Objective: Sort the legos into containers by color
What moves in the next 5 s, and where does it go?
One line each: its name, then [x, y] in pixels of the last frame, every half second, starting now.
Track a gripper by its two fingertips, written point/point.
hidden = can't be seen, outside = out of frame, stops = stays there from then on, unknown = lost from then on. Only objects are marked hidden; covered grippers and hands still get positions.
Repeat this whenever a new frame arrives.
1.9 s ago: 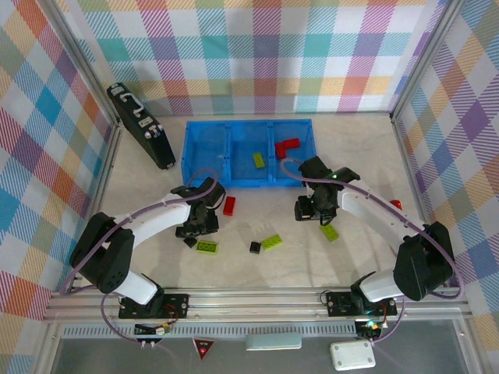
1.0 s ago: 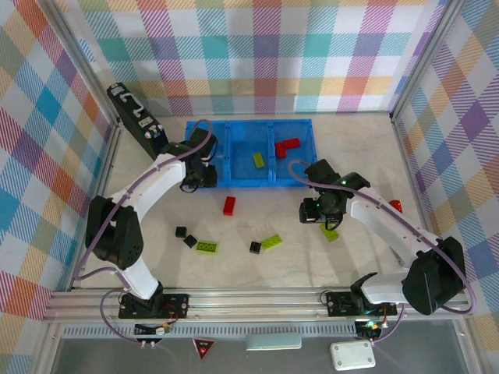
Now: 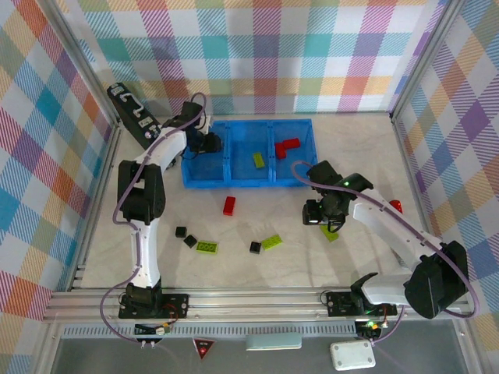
robot's left gripper: [210, 149]/[217, 148] [215, 149]/[222, 148] [216, 144]/[225, 143] [213, 134]/[222, 133] [205, 153]/[215, 151] [190, 173]/[202, 172] [187, 190]/[199, 190] stops
robot's right gripper: [309, 220]/[323, 220] [310, 222]/[324, 222] [310, 222]/[324, 222] [311, 222]/[325, 222] [310, 224]/[325, 224] [315, 221]/[330, 221] [320, 224]/[334, 225] [319, 227]/[333, 227] stops

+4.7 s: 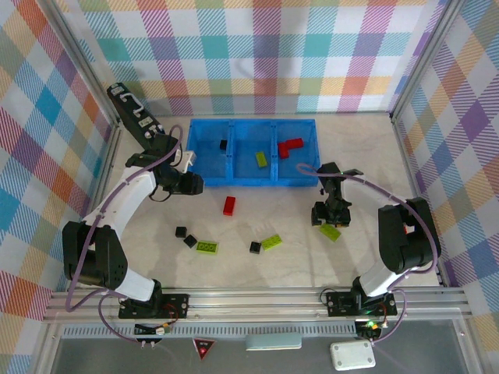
lime green lego: [330, 232] [328, 233] [326, 235] [318, 237] [316, 233] [304, 221] [277, 194] [250, 167] [245, 158] [245, 153] [243, 153]
robot's right gripper: [318, 225]/[335, 225] [317, 227]/[333, 228] [315, 229]/[332, 231] [309, 234]/[324, 235] [313, 233]/[322, 234] [298, 213]/[307, 214] [261, 181]/[270, 181] [242, 160]/[250, 159] [243, 157]/[251, 157] [239, 149]/[248, 149] [238, 148]/[249, 148]

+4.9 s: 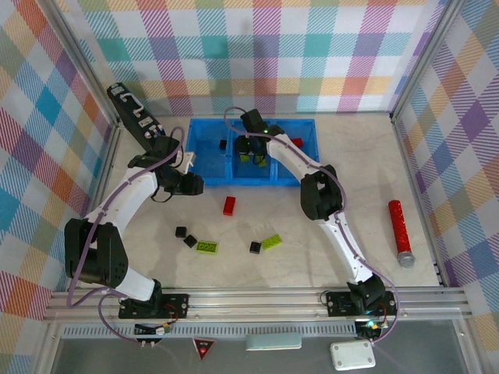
black square lego: [181, 232] [181, 232] [181, 232] [181, 232] [181, 232] [181, 232] [181, 232] [181, 231] [181, 226] [184, 203] [196, 177]
robot's left gripper: [189, 189]/[200, 189] [189, 189]/[200, 189] [187, 189]/[198, 189] [185, 195]/[197, 195] [177, 211]/[190, 211] [174, 228]/[188, 227] [175, 232]/[187, 230] [177, 231]/[186, 230] [176, 228]/[186, 227] [179, 203]/[188, 201] [190, 177]/[199, 175]
robot's right gripper: [239, 149]/[250, 149] [240, 147]/[253, 146] [253, 168]/[267, 167] [262, 194]/[276, 192] [267, 203]/[280, 200] [266, 202]/[280, 200] [266, 203]/[280, 201] [267, 204]/[280, 201] [268, 205]/[282, 202] [273, 208]/[287, 205] [280, 211]/[294, 208]

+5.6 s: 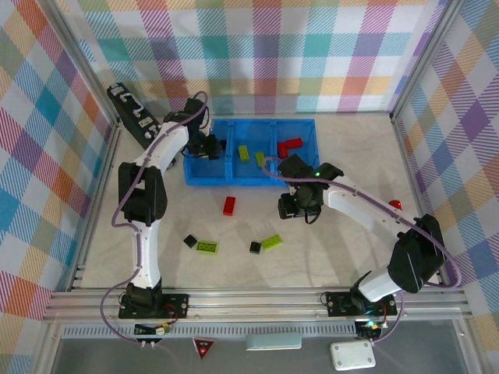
black square lego: [214, 155] [218, 156] [224, 155] stops
robot's left gripper: [210, 155]/[217, 154] [215, 155]/[222, 154] [218, 153]/[226, 151] [217, 150]/[226, 148] [205, 151]/[215, 150] [187, 174]/[198, 174] [184, 181]/[194, 181] stops
robot's right gripper: [286, 214]/[300, 211] [287, 214]/[301, 212] [288, 216]/[303, 214] [289, 216]/[304, 214] [280, 223]/[295, 221] [269, 240]/[285, 235] [263, 245]/[283, 238] [261, 244]/[281, 238] [258, 246]/[280, 238] [257, 247]/[277, 239] [258, 246]/[276, 239]

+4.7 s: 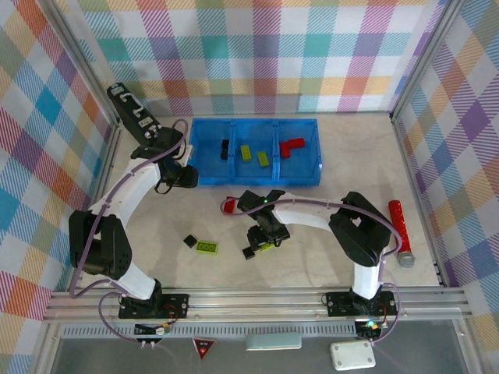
lime green lego: [266, 244] [263, 238] [260, 227] [254, 194] [253, 170] stops
robot's left gripper: [182, 181]/[192, 182] [183, 181]/[192, 182] [183, 181]/[192, 182] [183, 181]/[193, 182] [184, 181]/[194, 182] [184, 181]/[194, 182] [184, 181]/[194, 182] [183, 182]/[194, 183] [186, 199]/[197, 198] [178, 234]/[194, 230] [182, 243]/[198, 236]
robot's right gripper: [258, 247]/[277, 239] [259, 246]/[275, 239] [252, 231]/[268, 225] [246, 194]/[262, 191] [246, 168]/[261, 167] [243, 166]/[257, 167] [242, 164]/[259, 165] [243, 157]/[262, 158] [249, 176]/[268, 175] [255, 187]/[274, 185] [255, 190]/[274, 188]

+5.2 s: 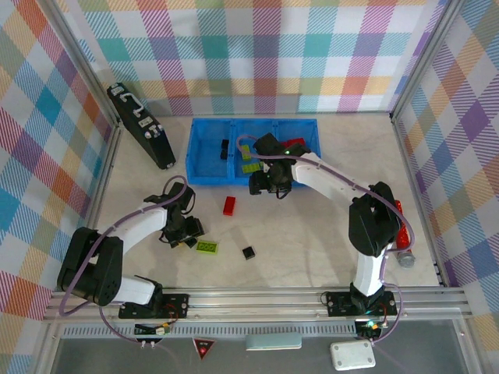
black square lego: [190, 242] [190, 240] [189, 239] [192, 215] [204, 185] [214, 168] [217, 168] [220, 168] stops
robot's left gripper: [183, 242]/[198, 236] [185, 242]/[195, 238] [184, 240]/[193, 237] [186, 215]/[195, 212] [199, 181]/[208, 180] [211, 162]/[219, 162] [212, 165]/[220, 165] [216, 164]/[224, 164] [216, 164]/[226, 163] [215, 160]/[226, 160] [207, 149]/[219, 149]
robot's right gripper: [256, 191]/[275, 189] [257, 192]/[276, 191] [259, 193]/[277, 192] [267, 197]/[286, 195] [279, 203]/[298, 202] [293, 210]/[313, 209] [296, 212]/[316, 212] [296, 212]/[316, 212] [296, 213]/[316, 213] [295, 214]/[315, 213] [288, 218]/[307, 217]

